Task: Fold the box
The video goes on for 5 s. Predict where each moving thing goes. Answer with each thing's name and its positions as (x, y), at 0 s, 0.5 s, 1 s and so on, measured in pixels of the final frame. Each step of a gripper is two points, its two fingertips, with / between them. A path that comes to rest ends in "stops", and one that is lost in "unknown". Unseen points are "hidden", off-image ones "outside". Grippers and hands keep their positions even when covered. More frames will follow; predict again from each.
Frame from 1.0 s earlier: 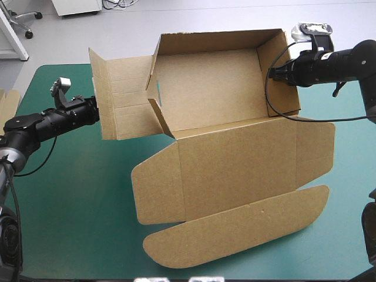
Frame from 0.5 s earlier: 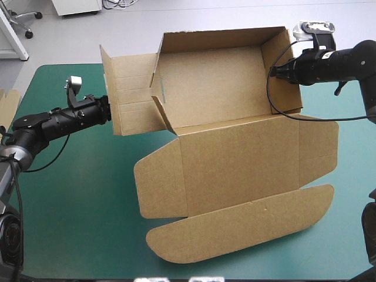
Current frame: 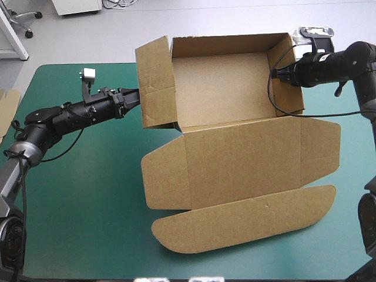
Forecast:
brown cardboard box: (236, 140) (237, 139) (237, 139) (235, 139) (228, 144) (222, 150) (216, 153) (212, 159) (210, 165) (209, 169) (210, 175)
left gripper: (150, 91)/(151, 95) (158, 72)/(159, 77) (165, 76)/(166, 81) (176, 79)/(177, 84) (177, 86)/(175, 90) (177, 92)/(174, 96) (175, 96)/(170, 99) (170, 100)/(164, 101) (166, 103)/(160, 104) (167, 108)/(162, 109) (169, 114)/(163, 115)
right gripper: (275, 80)/(278, 81) (275, 80)/(278, 81) (275, 81)/(279, 81) (275, 82)/(279, 83) (269, 87)/(273, 87) (263, 91)/(267, 92) (257, 95)/(261, 96) (254, 100)/(258, 101) (252, 106)/(256, 106) (250, 110)/(254, 111) (249, 116)/(253, 117)

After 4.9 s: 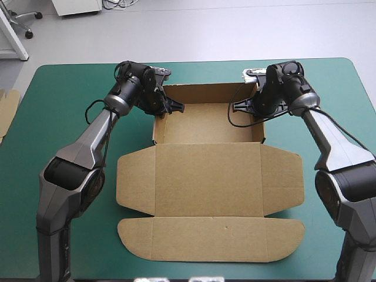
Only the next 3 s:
brown cardboard box: (210, 174) (209, 177) (209, 177) (206, 177) (207, 177) (208, 174) (208, 166)
left gripper: (169, 113)/(163, 114) (169, 117)/(163, 118) (169, 118)/(163, 119) (170, 119)/(158, 118) (171, 116)/(156, 114) (171, 112)/(154, 109) (168, 105)/(150, 102)
right gripper: (249, 115)/(253, 116) (248, 119)/(252, 120) (247, 120)/(252, 120) (242, 121)/(256, 120) (242, 117)/(258, 116) (244, 112)/(260, 111) (248, 105)/(264, 103)

